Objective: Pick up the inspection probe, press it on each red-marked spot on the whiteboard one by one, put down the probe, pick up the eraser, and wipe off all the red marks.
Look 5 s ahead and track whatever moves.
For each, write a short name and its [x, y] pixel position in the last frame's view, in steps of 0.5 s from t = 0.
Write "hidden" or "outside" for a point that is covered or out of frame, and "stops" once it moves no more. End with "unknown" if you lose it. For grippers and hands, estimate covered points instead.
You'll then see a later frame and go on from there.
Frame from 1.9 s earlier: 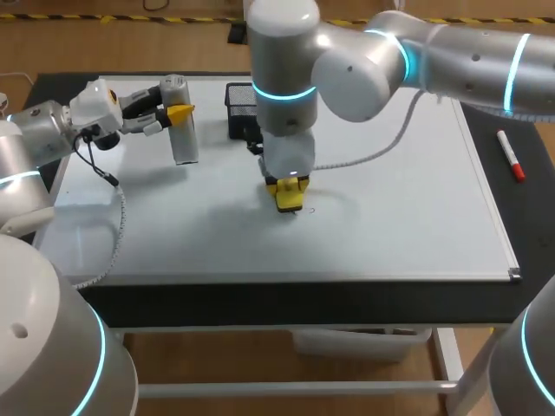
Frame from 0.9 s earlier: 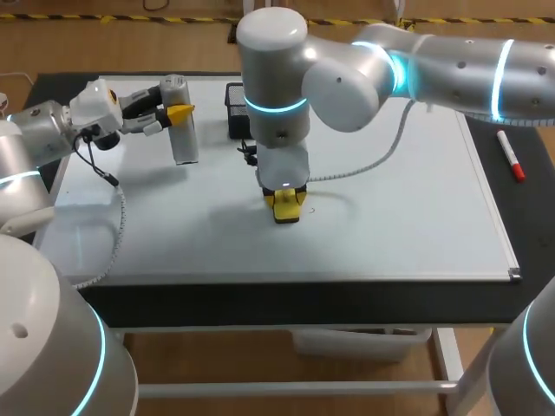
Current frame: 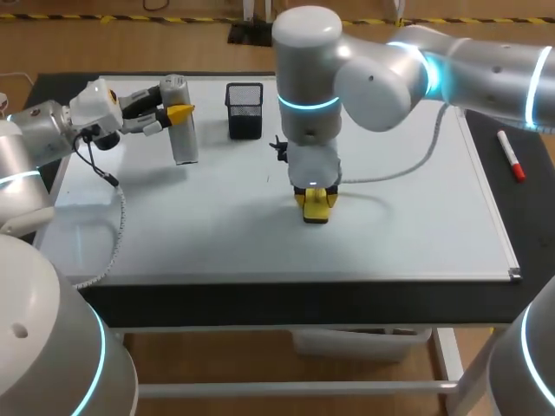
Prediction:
yellow whiteboard eraser: [316, 200] [327, 198] [334, 185] [335, 185] [333, 156] [324, 124] [318, 102] [310, 95] [310, 98] stops
robot's right gripper: [318, 203] [328, 200] [335, 187] [335, 187] [334, 156] [326, 125] [320, 103] [313, 96] [312, 100] [311, 102] [316, 97]

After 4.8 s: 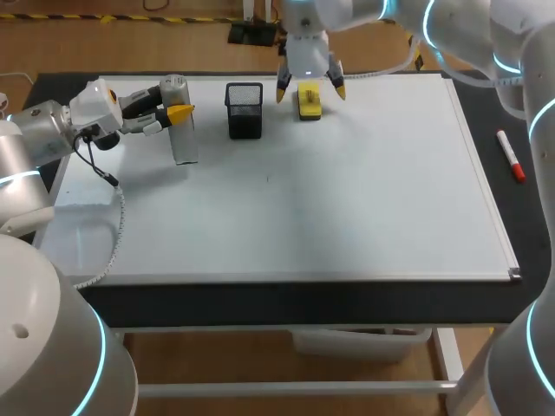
gray cylindrical inspection probe: [179, 120] [179, 120] [179, 120] [179, 120] [179, 120] [179, 120] [184, 105] [191, 76] [215, 52] [236, 46] [239, 51]
robot's left gripper: [181, 95] [181, 95] [181, 95] [181, 95] [181, 95] [181, 95] [185, 88] [194, 49] [220, 25] [241, 21] [246, 28]
robot's right gripper: [313, 100] [327, 93] [352, 75] [378, 63] [393, 47] stops

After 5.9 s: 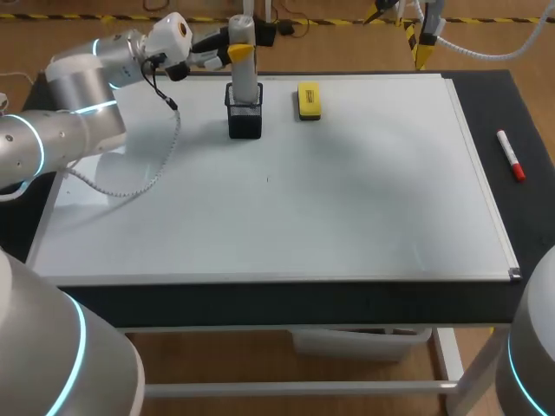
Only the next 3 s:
gray cylindrical inspection probe: [244, 61] [243, 68] [243, 77] [243, 82] [243, 86] stops
robot's left gripper: [247, 36] [247, 43] [246, 51] [248, 58] [246, 62] stops

